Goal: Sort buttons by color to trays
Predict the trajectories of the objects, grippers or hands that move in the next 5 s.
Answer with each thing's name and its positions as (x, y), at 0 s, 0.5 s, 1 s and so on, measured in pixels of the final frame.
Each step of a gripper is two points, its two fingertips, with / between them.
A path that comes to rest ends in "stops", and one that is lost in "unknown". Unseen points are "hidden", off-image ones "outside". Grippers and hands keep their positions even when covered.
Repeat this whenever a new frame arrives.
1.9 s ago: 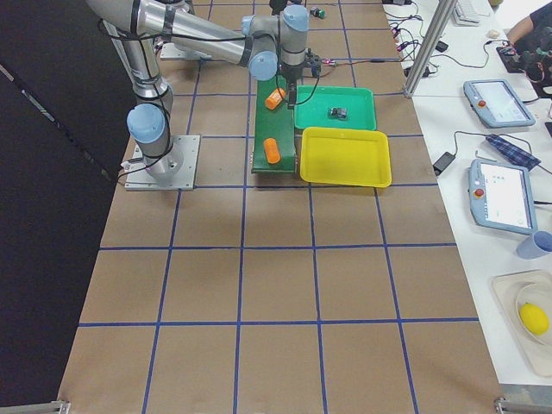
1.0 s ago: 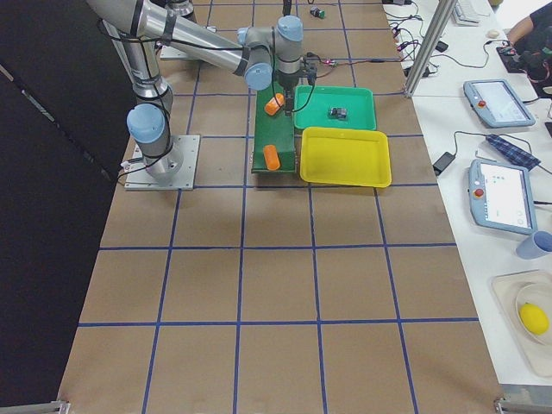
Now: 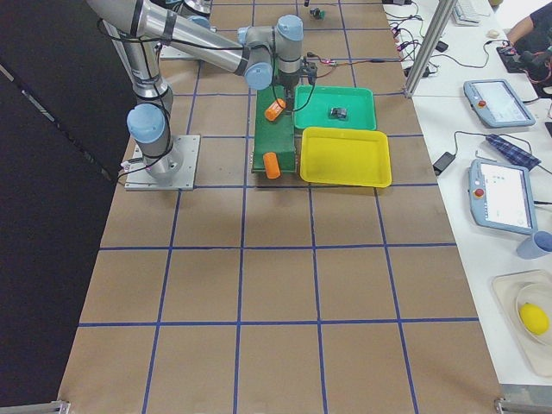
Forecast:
plain orange cylinder: (272, 165) (280, 194) (283, 204) stops
orange cylinder with white print: (274, 110) (274, 113) (274, 116) (274, 119) (274, 122) (274, 125) (274, 127) (273, 130) (272, 132) (271, 135) (271, 138)
yellow push button: hidden hidden hidden hidden (275, 89) (275, 92) (274, 95) (274, 97) (274, 100) (274, 102) (274, 105)
robot's left gripper: (310, 1)/(304, 8) (311, 7)/(303, 13) (315, 7)/(305, 12) (317, 10)/(307, 17) (310, 15)/(307, 18) (297, 13)/(296, 17) (277, 27)/(277, 32) (268, 38)/(269, 42) (274, 37)/(275, 44) (284, 19)/(285, 30) outside
robot's right gripper: (287, 98)/(288, 114) (287, 98)/(288, 114) (287, 98)/(288, 114) (287, 98)/(287, 114) (287, 98)/(287, 114) (286, 98)/(287, 114) (285, 96)/(286, 112) (282, 92)/(282, 107) (280, 90)/(280, 105) (280, 92)/(279, 107) (279, 96)/(279, 111)

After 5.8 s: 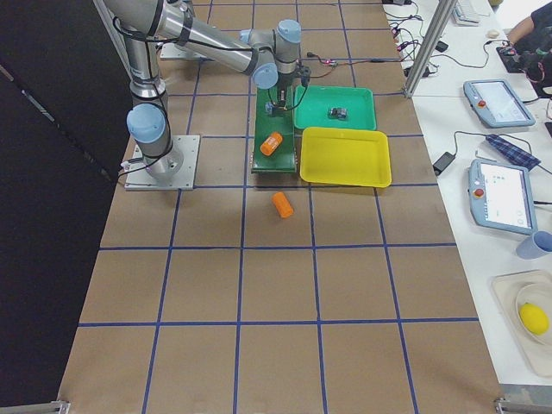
orange cylinder with white print: (271, 143) (271, 146) (272, 149) (272, 153) (272, 156) (272, 159) (272, 171) (266, 190) (248, 209) stops
yellow push button: (274, 109) (299, 110) (323, 112) (335, 130) (346, 148) (347, 154) stops
yellow push button: hidden hidden (276, 84) hidden hidden hidden (276, 94) (276, 97) (276, 99) (276, 102) (276, 105)
robot's right gripper: (279, 104)/(280, 111) (288, 102)/(288, 107) (331, 109)/(331, 115) (354, 138)/(354, 144) (353, 146)/(354, 153) (350, 140)/(352, 152) (330, 115)/(332, 133) (293, 109)/(293, 127) (289, 109)/(289, 126) (282, 91)/(282, 107) (280, 90)/(280, 105)

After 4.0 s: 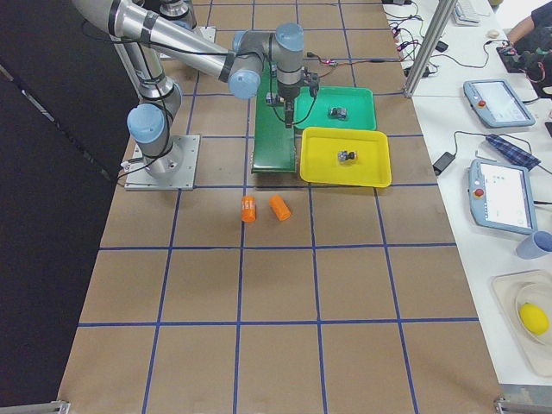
yellow push button: (276, 99) (276, 102) (276, 105) (276, 107) (276, 110) (277, 113) (298, 115) (316, 122) (329, 137) (336, 145) (336, 145)
robot's right gripper: (289, 109)/(289, 127) (282, 91)/(282, 107) (280, 90)/(280, 105) (280, 100)/(280, 116) (280, 103)/(281, 117) (281, 108)/(281, 115) (289, 106)/(289, 112) (332, 119)/(332, 125) (342, 128)/(342, 134) (334, 110)/(336, 126) (300, 98)/(301, 114)

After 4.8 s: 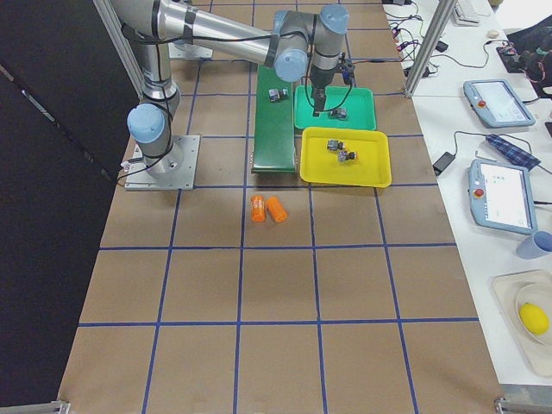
green push button: (278, 95) (277, 98) (277, 100) (277, 103) (277, 106) (277, 108) (277, 111) (277, 114) (277, 117) (281, 119) (300, 115)
robot's right gripper: (314, 98)/(316, 115) (288, 104)/(290, 120) (286, 107)/(288, 123) (286, 107)/(288, 123) (286, 107)/(288, 123) (284, 108)/(285, 124) (278, 105)/(279, 122) (276, 103)/(276, 119) (273, 109)/(274, 125) (273, 116)/(273, 127) (282, 114)/(282, 121)

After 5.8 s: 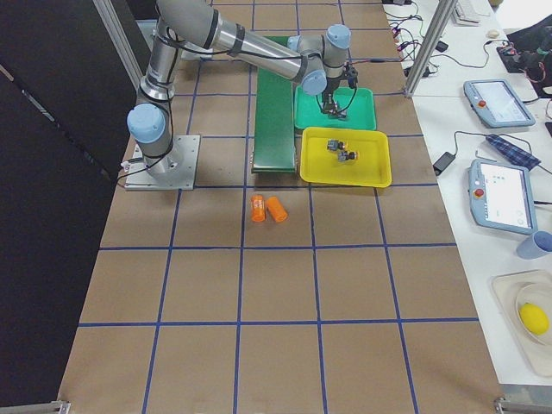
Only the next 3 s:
robot's right gripper: (323, 105)/(325, 112) (325, 94)/(328, 110) (315, 58)/(318, 75) (306, 45)/(309, 63) (311, 45)/(315, 62) stops

